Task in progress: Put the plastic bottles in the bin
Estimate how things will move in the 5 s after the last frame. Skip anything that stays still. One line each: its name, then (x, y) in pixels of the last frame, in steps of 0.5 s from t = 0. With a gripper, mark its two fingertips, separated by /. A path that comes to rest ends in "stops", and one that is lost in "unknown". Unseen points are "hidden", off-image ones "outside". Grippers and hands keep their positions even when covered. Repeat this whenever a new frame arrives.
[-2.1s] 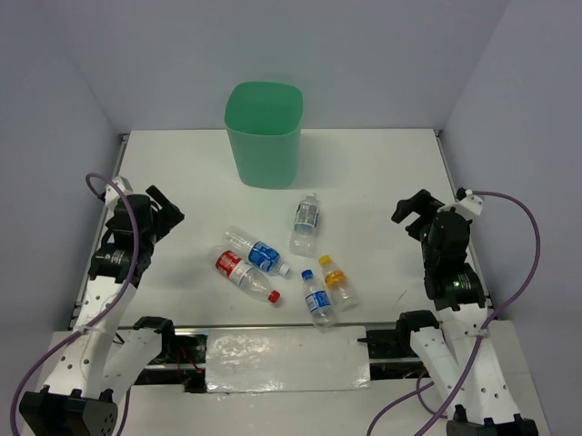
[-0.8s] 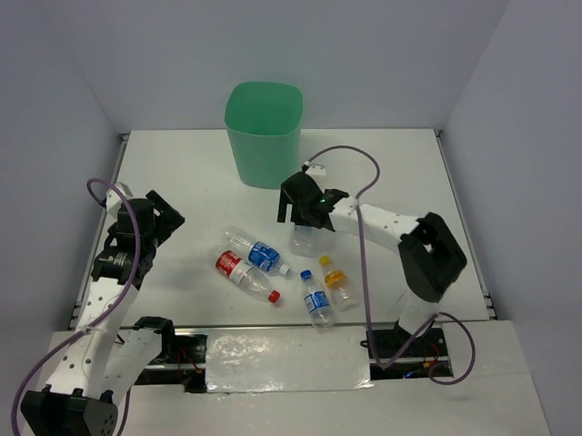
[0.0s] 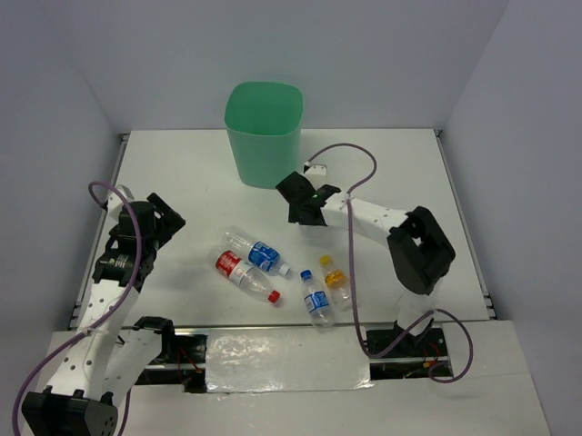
clear bottle with pale label: (306, 207) (294, 136) (267, 109) hidden hidden hidden hidden hidden hidden hidden hidden
red-label bottle with red cap: (243, 274) (243, 274) (243, 274) (243, 274) (244, 272) (246, 270) (247, 267) (247, 264) (245, 255) (242, 197) (251, 94)
blue-label bottle with white cap: (256, 252) (256, 252) (256, 252) (256, 252) (256, 250) (258, 247) (260, 244) (263, 243) (267, 240) (263, 244) (254, 250)
robot's left gripper: (152, 235)/(176, 214) (156, 236)/(180, 215) (170, 233)/(194, 214) (184, 253)/(207, 236) (207, 280)/(231, 265) (216, 274)/(238, 256) (217, 270)/(238, 251) (220, 266)/(242, 247) (229, 259)/(245, 246) (212, 189)/(229, 178) (232, 68)/(251, 54)
robot's right gripper: (299, 216)/(319, 218) (295, 167)/(318, 161) (254, 95)/(280, 85) (263, 112)/(294, 99) (345, 167)/(378, 167) (358, 206)/(390, 210) (365, 210)/(396, 217) (378, 218)/(410, 227) (382, 218)/(415, 228) (377, 217)/(410, 225) (363, 229)/(394, 234)

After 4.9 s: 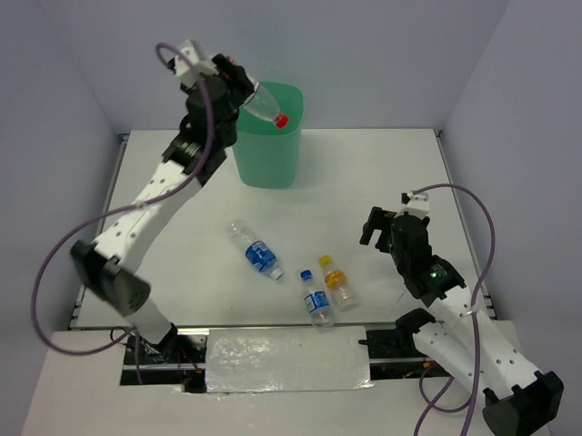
red-label bottle with red cap: (251, 94) hidden (250, 126) (250, 126) (250, 126) (250, 126) (250, 126) (249, 130) (247, 136) stops
blue-label bottle with white cap: (255, 250) (252, 252) (253, 250) (252, 252) (251, 254) (249, 225) (255, 125) (268, 101) (284, 137) stops
orange-label bottle with yellow cap: (337, 282) (337, 282) (337, 282) (337, 282) (337, 282) (337, 282) (337, 282) (337, 282) (337, 282) (338, 282) (344, 271)
robot's left gripper: (221, 81)/(241, 67) (229, 86)/(257, 70) (207, 121)/(240, 107) (219, 253)/(246, 242) (232, 255)/(256, 241) (234, 226)/(251, 216) (220, 81)/(239, 68) (231, 74)/(258, 58) (202, 98)/(235, 86) (199, 245)/(227, 236) (201, 254)/(227, 243)
robot's right gripper: (365, 225)/(397, 231) (359, 230)/(390, 234) (357, 227)/(388, 231) (357, 228)/(387, 232) (355, 229)/(385, 233) (356, 229)/(387, 233) (355, 228)/(386, 232) (351, 229)/(381, 231) (334, 243)/(361, 241) (327, 282)/(354, 279) (332, 278)/(350, 277)

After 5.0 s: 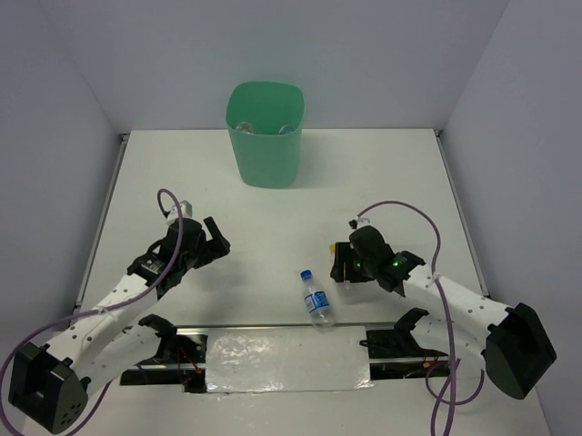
orange-label bottle with yellow cap: (344, 271) (309, 146) (272, 78) (272, 126) (267, 132) stops
blue-label bottle with blue cap: (317, 301) (317, 301) (317, 301) (317, 301) (317, 301) (317, 301) (307, 269) (298, 137) (277, 112) (284, 116) (284, 116)
robot's left gripper: (201, 254)/(227, 243) (206, 253)/(232, 242) (206, 254)/(232, 243) (203, 255)/(229, 244) (196, 256)/(223, 245) (194, 257)/(221, 245) (191, 260)/(218, 248) (189, 261)/(216, 249) (189, 265)/(216, 251) (183, 261)/(210, 247) (181, 257)/(208, 242)
robot's right gripper: (331, 274)/(350, 273) (300, 146)/(322, 144) (261, 73)/(287, 72) (266, 103)/(297, 97) (311, 222)/(342, 216) (300, 291)/(329, 283) (296, 272)/(318, 268) (285, 130)/(309, 130) (264, 70)/(296, 74) (289, 100)/(324, 100) (344, 217)/(375, 222)

